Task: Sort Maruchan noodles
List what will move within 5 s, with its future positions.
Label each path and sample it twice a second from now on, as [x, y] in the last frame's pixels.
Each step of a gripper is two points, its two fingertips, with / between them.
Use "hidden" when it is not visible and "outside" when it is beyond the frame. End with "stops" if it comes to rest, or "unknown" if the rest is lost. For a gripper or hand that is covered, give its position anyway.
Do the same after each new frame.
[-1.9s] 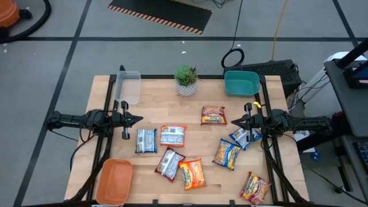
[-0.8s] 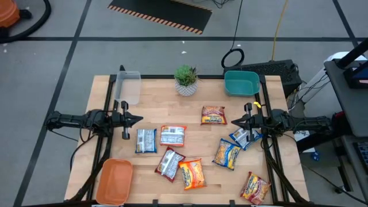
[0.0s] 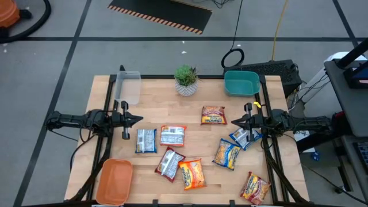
robot's left gripper: [144, 119]/[144, 119] [144, 119]/[144, 119] [144, 119]/[144, 119] [144, 119]/[144, 119] [144, 119]/[144, 119] [143, 119]/[144, 119] [143, 119]/[143, 119] [143, 118]/[143, 118] [139, 113]/[139, 113] [149, 104]/[149, 104] [168, 111]/[168, 111]

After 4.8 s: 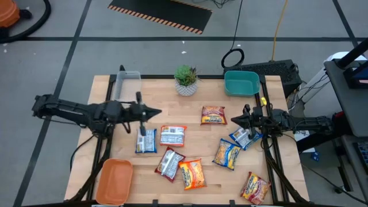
blue Maruchan noodle packet: [246, 137] [246, 137] [246, 137] [246, 137] [246, 137] [246, 137] hidden hidden [211, 133] [208, 135] [205, 139]
blue Maruchan noodle packet: [227, 154] [227, 154] [227, 154] [227, 154] [227, 154] [227, 154] [225, 154] [223, 154] [220, 155] stops
robot's left gripper: [163, 111]/[163, 111] [171, 111]/[171, 111] [171, 113]/[171, 113] [171, 111]/[172, 113] [171, 111]/[172, 113] [171, 112]/[171, 114] [171, 112]/[171, 114] [171, 113]/[171, 115] [174, 124]/[174, 126] [179, 126]/[178, 135] [187, 127]/[184, 139]
robot's right gripper: [231, 120]/[231, 120] [225, 124]/[225, 122] [226, 131]/[227, 129] [228, 134]/[231, 129] [228, 138]/[230, 132] [231, 138]/[233, 131] [232, 138]/[232, 137] [225, 131]/[225, 131] [208, 129]/[208, 129] [205, 132]/[205, 132] [203, 139]/[203, 139]

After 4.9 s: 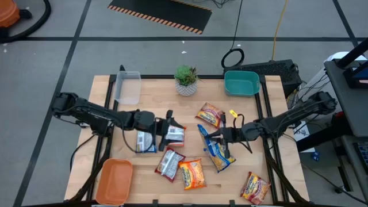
blue Maruchan noodle packet: [206, 138] [202, 142] [198, 146] [196, 147] [197, 146] [197, 145] [199, 138] [202, 121] stops
robot's left gripper: [186, 129]/[183, 141] [189, 132]/[185, 144] [190, 136]/[184, 147] [194, 139]/[188, 149] [193, 143]/[188, 151] [192, 143]/[190, 147] [196, 133]/[194, 137] [196, 120]/[197, 125] [197, 122]/[197, 127] stops
robot's right gripper: [204, 137]/[204, 137] [198, 142]/[198, 142] [193, 142]/[193, 142] [193, 142]/[193, 142] [192, 141]/[192, 141] [192, 135]/[192, 134] [201, 123]/[203, 117] [207, 127]/[212, 117] [204, 130]/[208, 119] [204, 128]/[208, 117] [205, 126]/[207, 121]

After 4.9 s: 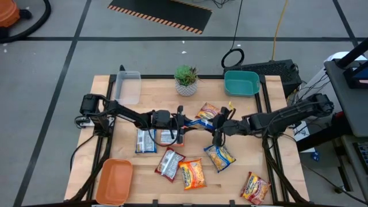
blue Maruchan noodle packet: [201, 124] [205, 114] [208, 104] [211, 94] [236, 80] [246, 76] [246, 81] [245, 84] stops
robot's left gripper: [197, 124]/[197, 128] [196, 121]/[196, 127] [185, 108]/[188, 120] [170, 108]/[174, 120] [171, 109]/[175, 121] [172, 109]/[176, 120] [172, 111]/[175, 123] [173, 114]/[175, 126] [174, 117]/[176, 130] stops
robot's right gripper: [205, 128]/[207, 121] [205, 126]/[206, 122] [208, 118]/[209, 115] [216, 98]/[217, 97] [238, 84]/[241, 83] [247, 78]/[250, 77] [249, 80]/[252, 79] [249, 81]/[253, 80] [250, 82]/[254, 81] [251, 82]/[256, 80] [254, 80]/[259, 78]

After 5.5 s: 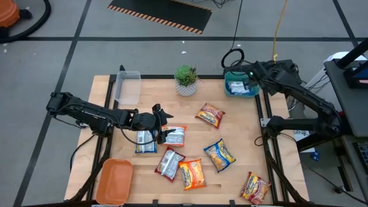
robot's left gripper: [174, 117]/[176, 129] [174, 118]/[176, 131] [174, 117]/[176, 129] [174, 119]/[176, 131] [174, 128]/[176, 141] [173, 138]/[173, 150] [173, 139]/[174, 152] [173, 139]/[174, 152] [174, 139]/[175, 152] [174, 140]/[175, 153] [173, 142]/[174, 155]
robot's right gripper: [254, 76]/[262, 74] [224, 111]/[228, 107] [214, 142]/[216, 135] [215, 157]/[217, 151] [225, 167]/[227, 161] [231, 167]/[233, 160] [234, 164]/[235, 157] [233, 166]/[236, 158] [229, 165]/[232, 156] [230, 161]/[231, 157] [229, 160]/[229, 160]

